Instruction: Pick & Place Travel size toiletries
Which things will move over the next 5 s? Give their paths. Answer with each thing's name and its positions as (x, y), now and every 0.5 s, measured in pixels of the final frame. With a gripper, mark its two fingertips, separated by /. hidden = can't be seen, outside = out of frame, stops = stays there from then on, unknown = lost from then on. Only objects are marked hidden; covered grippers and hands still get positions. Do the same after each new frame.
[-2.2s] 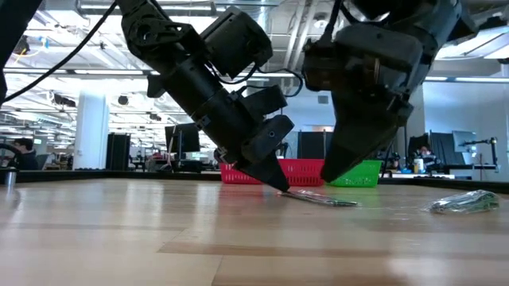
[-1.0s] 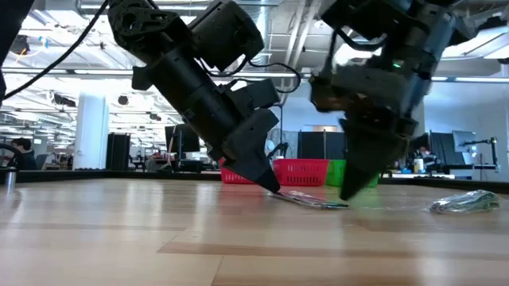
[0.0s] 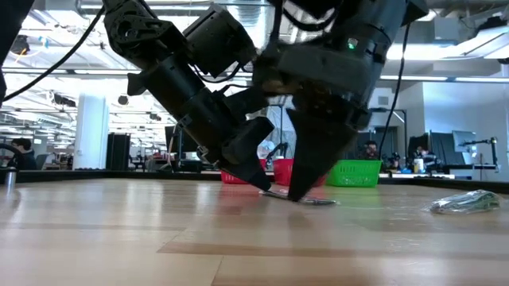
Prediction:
black comb in clear wrapper: (299, 198) (295, 198) (292, 197) (274, 197) (271, 196) (271, 196) (280, 197) (273, 198) (265, 198) stops
robot's left gripper: (264, 191)/(264, 191) (265, 190)/(265, 190) (264, 193)/(265, 193) (228, 156)/(228, 156) (236, 175)/(236, 175) (240, 180)/(240, 180) (232, 209)/(232, 209) (228, 193)/(228, 193) (231, 179)/(231, 179) (236, 173)/(236, 173) (214, 199)/(214, 199)
robot's right gripper: (293, 199)/(293, 199) (300, 200)/(300, 200) (322, 201)/(322, 201) (328, 199)/(328, 199) (301, 126)/(301, 126) (313, 98)/(313, 99) (289, 135)/(295, 153) (290, 145)/(297, 162) (293, 149)/(299, 167) (296, 158)/(300, 172) (294, 156)/(298, 171)

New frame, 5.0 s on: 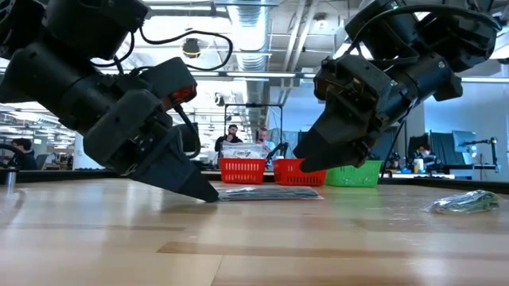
black comb in clear wrapper: (264, 194) (264, 194) (266, 193) (269, 193) (273, 194) (275, 190) (272, 191) (270, 195) (280, 183) (299, 139) (304, 131)
robot's left gripper: (214, 199)/(214, 199) (212, 201)/(212, 201) (211, 202)/(211, 202) (212, 201)/(212, 201) (213, 200)/(213, 200) (216, 198)/(216, 198) (222, 194)/(222, 194) (226, 191)/(226, 191) (225, 186)/(225, 186) (207, 109)/(207, 109) (195, 94)/(195, 94)
robot's right gripper: (294, 156)/(298, 171) (288, 185)/(296, 198) (289, 188)/(292, 206) (287, 188)/(289, 203) (286, 191)/(287, 201) (278, 178)/(278, 191) (279, 183)/(280, 195) (259, 215)/(260, 221) (265, 208)/(265, 209) (280, 125)/(280, 125) (295, 112)/(295, 112)

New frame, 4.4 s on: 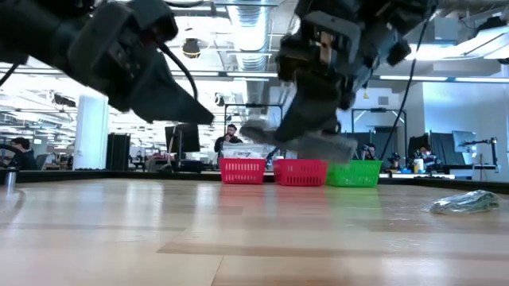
robot's left gripper: (215, 122)/(215, 122) (195, 93)/(195, 92) (196, 93)/(196, 93) (195, 92)/(195, 92) (195, 92)/(195, 92) (195, 92)/(195, 92) (196, 90)/(196, 90) (197, 88)/(197, 88) (198, 86)/(198, 86) stops
robot's right gripper: (277, 140)/(277, 141) (292, 108)/(292, 108) (296, 135)/(296, 135) (294, 165)/(294, 165) (293, 168)/(297, 168) (293, 114)/(302, 118) (338, 63)/(336, 71) (417, 80)/(400, 90) (484, 131)/(453, 138) outside/(475, 178) outside/(474, 196)

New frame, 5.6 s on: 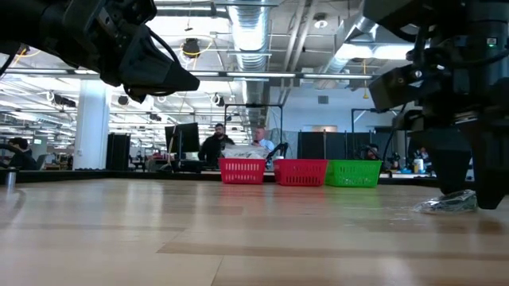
greenish toiletry in clear wrapper: (452, 203) (443, 195) (398, 150) (345, 111) (347, 133) hidden hidden hidden hidden hidden hidden
robot's right gripper: (486, 208)/(452, 200) (493, 231)/(474, 226) (413, 154)/(408, 155) (346, 112)/(347, 113) (349, 144)/(352, 144) (357, 171)/(361, 171) (347, 166)/(358, 165) (332, 116)/(340, 119) (377, 75)/(374, 80) outside/(466, 8) outside

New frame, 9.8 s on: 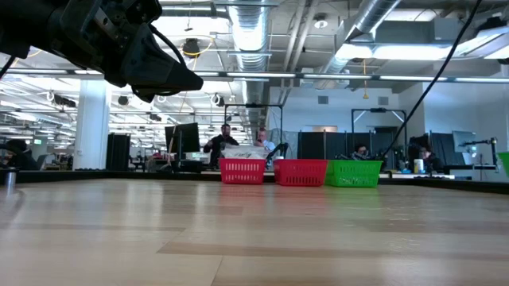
robot's left gripper: (202, 83)/(202, 83) (202, 83)/(202, 83) (200, 82)/(200, 82) (198, 81)/(198, 80) (193, 77)/(193, 77) stops
robot's right gripper: outside outside outside outside (339, 34)/(338, 36) (331, 116)/(332, 116) (345, 166)/(348, 167) (330, 160)/(341, 163) (324, 123)/(335, 128) (312, 72)/(319, 85) outside/(321, 25)

